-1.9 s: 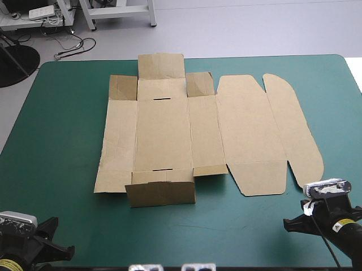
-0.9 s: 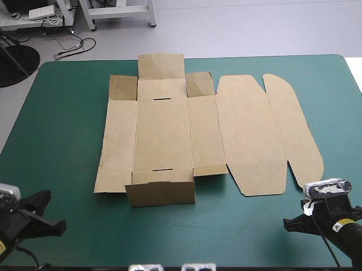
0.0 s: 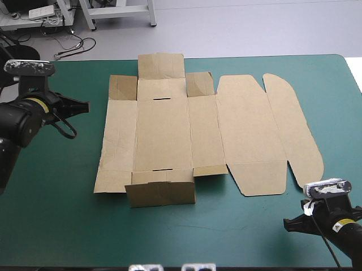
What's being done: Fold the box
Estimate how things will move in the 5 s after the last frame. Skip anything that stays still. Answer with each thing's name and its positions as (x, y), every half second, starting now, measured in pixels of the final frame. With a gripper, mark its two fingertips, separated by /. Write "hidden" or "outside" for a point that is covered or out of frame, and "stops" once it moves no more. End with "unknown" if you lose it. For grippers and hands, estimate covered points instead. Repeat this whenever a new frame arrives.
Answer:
brown cardboard box: (206, 133) (206, 133) (206, 133) (206, 133) (207, 133) (208, 133) (207, 132) (213, 138) (213, 165) (213, 181) (218, 185)
left gripper: (25, 93)/(61, 97) (39, 113)/(53, 123) (64, 130)/(75, 134) (88, 147)/(97, 144) (107, 157)/(114, 151) (116, 154)/(124, 150) (121, 138)/(127, 136) (130, 114)/(134, 114) (150, 110)/(154, 111) (166, 112)/(169, 114) (179, 113)/(180, 117)
right gripper: (302, 202)/(339, 196) (302, 202)/(339, 196) (302, 201)/(340, 196) (302, 200)/(341, 196) (303, 200)/(341, 196) (303, 200)/(341, 196) (303, 200)/(341, 196) (303, 200)/(341, 196) (303, 200)/(341, 196) (309, 181)/(347, 179) (318, 152)/(357, 153)

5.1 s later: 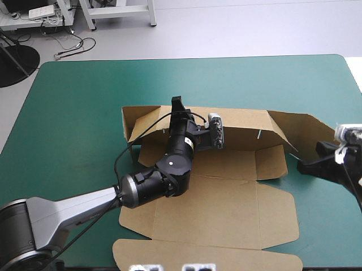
brown cardboard box: (218, 186) (220, 187) (218, 187) (215, 187) (210, 187) (208, 187) (210, 188) (212, 186) (212, 183) (213, 181) (206, 181)
left gripper: (178, 115)/(179, 120) (183, 115)/(184, 120) (183, 115)/(184, 120) (182, 115)/(183, 120) (184, 115)/(185, 120) (188, 115)/(189, 120) (191, 115)/(192, 120) (189, 112)/(191, 117) (186, 108)/(187, 113) (182, 103)/(184, 108) (182, 104)/(184, 109)
right gripper: (317, 143)/(357, 144) (301, 96)/(337, 97) (282, 109)/(309, 108) (284, 119)/(306, 120) (290, 130)/(295, 130) (288, 137)/(293, 138) (295, 134)/(300, 135) (297, 127)/(301, 128) (296, 117)/(300, 118) (295, 106)/(299, 108) (284, 127)/(287, 129)

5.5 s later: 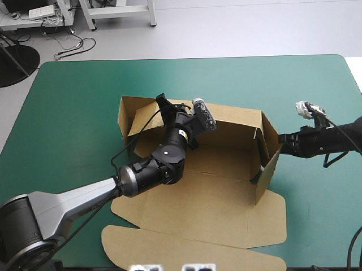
brown cardboard box: (199, 181) (198, 180) (197, 180) (200, 181) (211, 184) (215, 184) (215, 184) (215, 184) (215, 181) (212, 184) (213, 186)
left gripper: (183, 104)/(184, 110) (184, 104)/(185, 109) (185, 103)/(187, 108) (188, 103)/(190, 108) (193, 104)/(194, 109) (196, 103)/(196, 118) (212, 110)/(208, 134) (218, 100)/(213, 128) (104, 80)/(137, 95) (38, 86)/(73, 93) (27, 94)/(58, 98)
right gripper: (274, 146)/(275, 150) (270, 147)/(268, 152) (266, 148)/(261, 155) (265, 144)/(255, 151) (269, 135)/(260, 138) (272, 134)/(267, 134) (273, 134)/(267, 134) (273, 134)/(267, 134) (275, 129)/(270, 129) (270, 132)/(265, 132) (257, 128)/(250, 127)

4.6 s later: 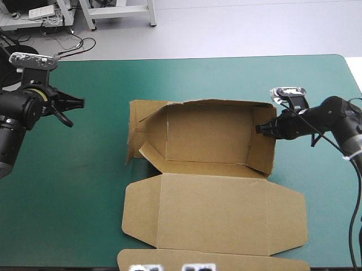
brown cardboard box: (212, 185) (213, 187) (213, 186) (215, 185) (215, 178) (209, 152) (205, 130) (212, 124) (219, 121) (224, 117) (225, 117)
left gripper: (28, 89)/(61, 94) (27, 95)/(57, 99) (32, 97)/(63, 101) (33, 98)/(64, 102) (33, 100)/(59, 105) (47, 95)/(57, 102) (103, 71)/(104, 76) (122, 76)/(123, 79) (139, 81)/(139, 85) (143, 82)/(143, 86) (145, 80)/(145, 85)
right gripper: (269, 133)/(263, 133) (256, 126)/(248, 124) (279, 105)/(262, 105) (265, 122)/(254, 122) (254, 128)/(248, 128) (260, 98)/(255, 97) (275, 75)/(269, 73) (278, 70)/(273, 68) (282, 69)/(276, 67) (284, 66)/(278, 64) (281, 65)/(276, 62)

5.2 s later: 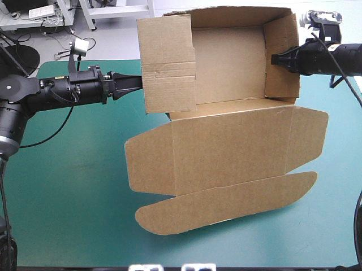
brown cardboard box: (224, 117) (216, 119) (209, 121) (202, 118) (183, 127) (181, 135) (187, 164) (191, 183) stops
left gripper: (146, 80)/(146, 85) (149, 84)/(146, 85) (152, 89)/(146, 86) (149, 91)/(148, 87) (130, 91)/(134, 87) (121, 96)/(126, 94) (131, 119)/(137, 118) (139, 136)/(147, 135) (142, 140)/(152, 140) (136, 131)/(153, 132) (110, 97)/(134, 97)
right gripper: (280, 65)/(274, 62) (269, 66)/(263, 64) (257, 68)/(251, 65) (251, 67)/(246, 64) (232, 77)/(226, 75) (234, 86)/(228, 85) (237, 110)/(231, 110) (237, 126)/(229, 127) (234, 130)/(222, 132) (245, 121)/(226, 123) (254, 106)/(233, 108)

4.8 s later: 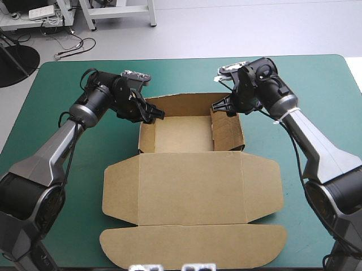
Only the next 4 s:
brown cardboard box: (192, 183) (192, 183) (193, 183) (194, 183) (292, 159) (302, 160) stops
left gripper: (134, 122)/(150, 123) (86, 71)/(116, 71) (26, 108)/(75, 110) (32, 205)/(72, 210) (32, 219)/(71, 225) (24, 215)/(64, 219) (28, 212)/(67, 219) stops
right gripper: (249, 113)/(229, 116) (260, 98)/(237, 99) (251, 109)/(231, 110) (239, 120)/(233, 120) (356, 104)/(351, 104) (361, 104)/(347, 103) (339, 103)/(361, 105) (318, 191)/(357, 191) (318, 204)/(357, 206)

